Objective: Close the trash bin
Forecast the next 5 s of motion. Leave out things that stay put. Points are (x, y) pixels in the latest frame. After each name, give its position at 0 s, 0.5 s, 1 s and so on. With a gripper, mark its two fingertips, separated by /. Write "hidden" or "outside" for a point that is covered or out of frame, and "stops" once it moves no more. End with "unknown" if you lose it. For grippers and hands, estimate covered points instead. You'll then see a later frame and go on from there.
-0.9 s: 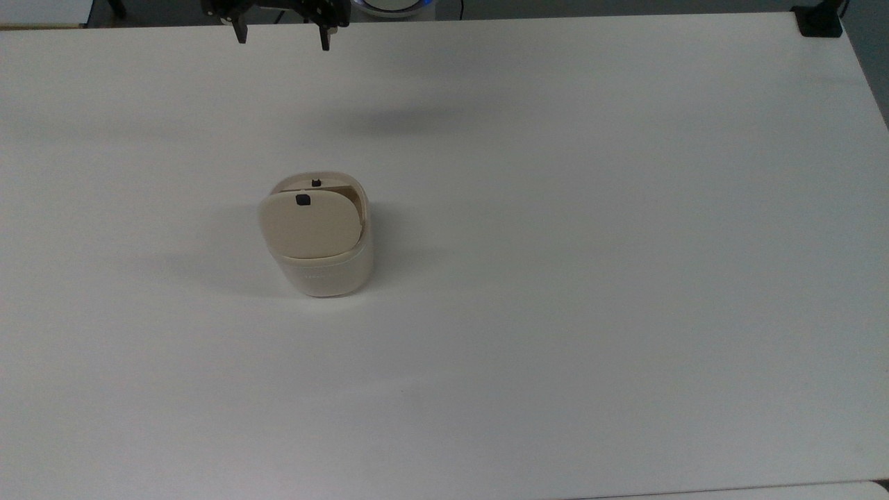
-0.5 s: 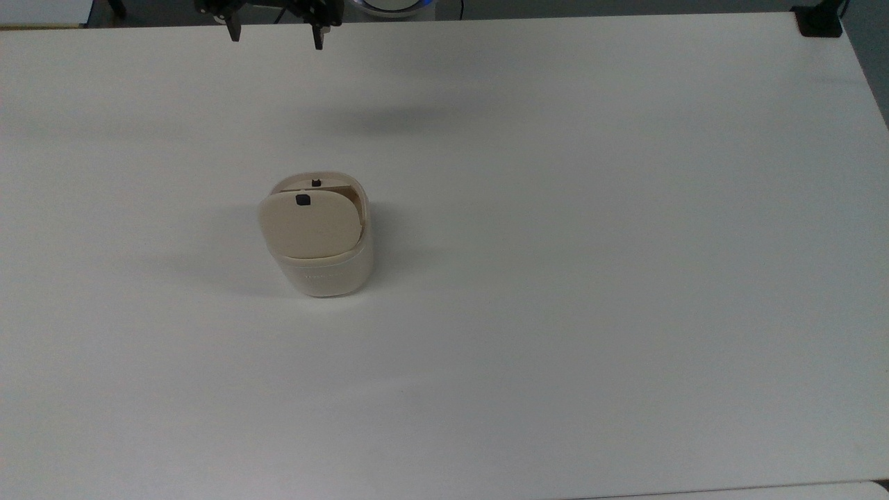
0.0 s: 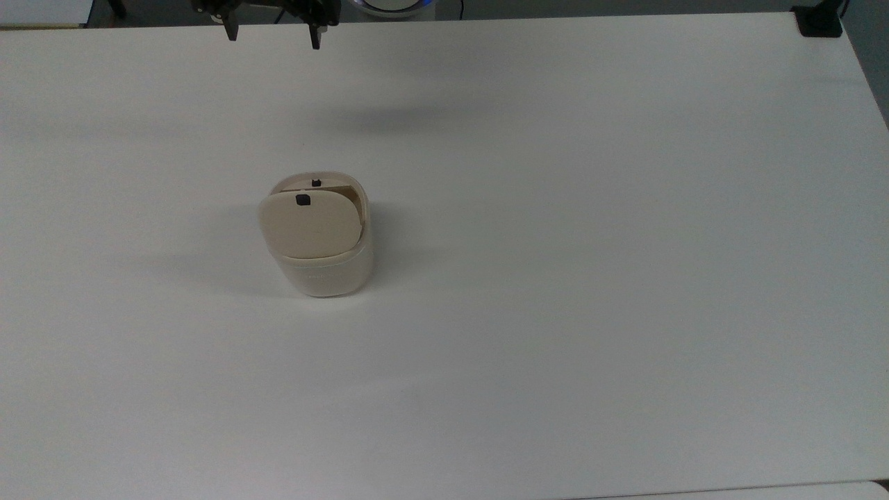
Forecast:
gripper: (241, 37)/(316, 45) (257, 44)/(303, 49) (282, 88)/(282, 88) (285, 133)/(286, 133) (289, 185)/(289, 185) (292, 207)/(293, 208) (302, 193)/(303, 192) (314, 192)/(315, 192) (320, 197)/(320, 197) stops

